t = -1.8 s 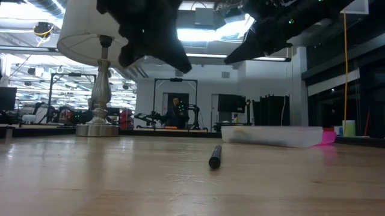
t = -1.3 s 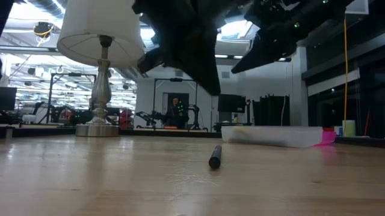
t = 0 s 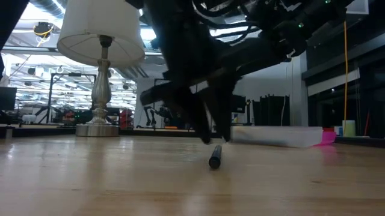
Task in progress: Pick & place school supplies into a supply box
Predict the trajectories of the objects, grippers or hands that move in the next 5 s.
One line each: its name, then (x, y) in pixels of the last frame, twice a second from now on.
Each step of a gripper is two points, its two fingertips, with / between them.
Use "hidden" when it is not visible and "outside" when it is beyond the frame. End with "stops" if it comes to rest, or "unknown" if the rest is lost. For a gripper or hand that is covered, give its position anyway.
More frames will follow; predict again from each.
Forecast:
black pen: (216, 157) (216, 157) (197, 156) (169, 155) (162, 134) (154, 88) (178, 59) (200, 46) (210, 37) (210, 17) (209, 19)
robot's left gripper: (206, 136)/(222, 134) (206, 154)/(225, 152) (185, 160)/(199, 161) (164, 166)/(168, 167) (164, 142)/(165, 142) (161, 79)/(161, 79) (184, 55)/(184, 53) (202, 47)/(202, 46) (213, 37)/(213, 36) (212, 11)/(212, 11) (211, 16)/(211, 16)
robot's right gripper: (236, 75)/(236, 75) (236, 75)/(236, 75) (236, 75)/(236, 75) (237, 76)/(236, 76) (238, 74)/(238, 75) (244, 70)/(243, 70) (250, 65)/(248, 66) (236, 47)/(234, 47) (231, 37)/(229, 38) (218, 20)/(217, 21) outside/(217, 5)

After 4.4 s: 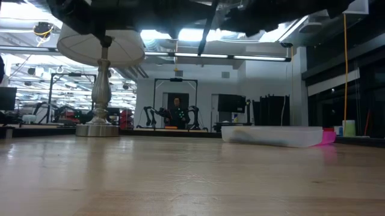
black pen: (210, 17) (209, 20) (210, 15) (210, 17) (210, 11) (211, 10) (211, 12) (211, 14) (210, 19) (221, 41) (244, 63)
robot's left gripper: (212, 11)/(212, 10) (211, 16)/(211, 16) (210, 7)/(210, 7) (209, 14)/(209, 14) (209, 13)/(209, 13) (209, 6)/(209, 6) (209, 11)/(209, 11) (209, 13)/(209, 13) (209, 15)/(209, 15) (204, 27)/(206, 26) (188, 29)/(188, 27)
robot's right gripper: (222, 28)/(221, 29) (219, 1)/(217, 5) (219, 12)/(218, 16) outside/(217, 2) outside/(216, 0) outside/(217, 2) outside outside outside (211, 25)/(211, 26) (233, 46)/(233, 47)

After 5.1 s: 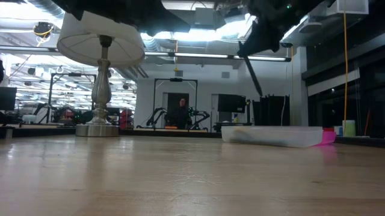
black pen: (251, 68) (265, 83) (272, 107) (275, 130) (274, 139) stops
robot's right gripper: (237, 54)/(238, 55) (253, 73)/(255, 74) (255, 97)/(256, 97) (261, 121)/(262, 121) (261, 122)/(264, 122) (251, 86)/(253, 86) (275, 84)/(278, 86) (307, 98)/(313, 98) (327, 106)/(335, 107) (333, 116)/(342, 115) (327, 122)/(337, 121)

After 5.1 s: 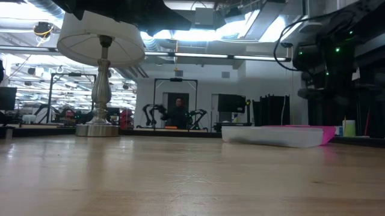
black pen: (274, 140) (274, 140) (274, 140) (274, 140) (275, 140) (276, 140) (276, 141) (277, 141) (275, 134) (274, 127) (278, 131)
translucent supply box with pink lid: (279, 136) (279, 136) (279, 136) (279, 136) (279, 136) (281, 137) (280, 134) (279, 131) (275, 122) (272, 113) (271, 112)
robot's left gripper: (189, 26)/(189, 24) (188, 26)/(189, 24) (189, 26)/(189, 24) (188, 26)/(189, 24) (188, 26)/(189, 25) (189, 26)/(189, 24) (189, 26)/(189, 25) (189, 26)/(189, 25) (189, 26)/(189, 23) (188, 34)/(189, 31) (188, 45)/(190, 42)
robot's right gripper: (329, 123)/(339, 122) (328, 123)/(337, 123) (329, 127)/(338, 126) (327, 127)/(336, 127) (333, 133)/(343, 132) (332, 135)/(339, 135) (329, 133)/(329, 133) (311, 120)/(311, 120) (294, 100)/(294, 100) (286, 76)/(286, 76) (286, 73)/(286, 73)

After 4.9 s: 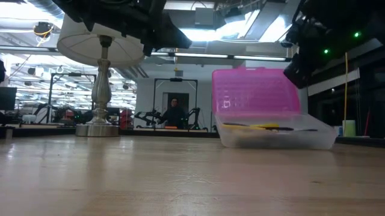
black pen: (278, 128) (280, 140) (279, 143) (280, 143) (280, 143) (280, 143) (281, 143) (282, 144) (285, 144) (288, 145) (291, 145)
robot's left gripper: (188, 44)/(190, 41) (188, 43)/(190, 40) (188, 44)/(190, 41) (190, 69)/(193, 67) (196, 88)/(197, 86) (209, 89)/(209, 89) (215, 96)/(215, 96) (217, 94)/(217, 94) (217, 91)/(217, 91) stops
robot's right gripper: (286, 71)/(286, 71) (285, 78)/(285, 78) (283, 82)/(283, 82) (282, 81)/(282, 81) (281, 80)/(281, 80) (279, 79)/(279, 79) (279, 78)/(279, 78) (279, 78)/(279, 78) (279, 77)/(279, 77) (279, 77)/(279, 77) (277, 78)/(280, 73)

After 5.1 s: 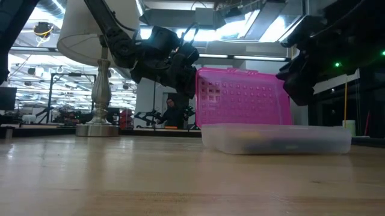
translucent supply box with pink lid: (270, 113) (270, 111) (273, 111) (277, 130) stops
robot's left gripper: (218, 89)/(218, 89) (218, 87)/(218, 87) (226, 76)/(226, 76) (234, 65)/(234, 65) (231, 32)/(231, 32) (206, 31)/(206, 31) (164, 38)/(164, 38) (139, 37)/(139, 37) (123, 49)/(123, 49) (116, 60)/(116, 60) (116, 65)/(116, 65)
robot's right gripper: (276, 77)/(280, 72) (274, 59)/(279, 51) (287, 15)/(288, 15) (290, 11)/(290, 11) (285, 13)/(285, 13) (279, 26)/(279, 26) (274, 61)/(274, 61) (270, 65)/(270, 65) (281, 49)/(281, 50) (308, 36)/(307, 36) (309, 41)/(308, 42)

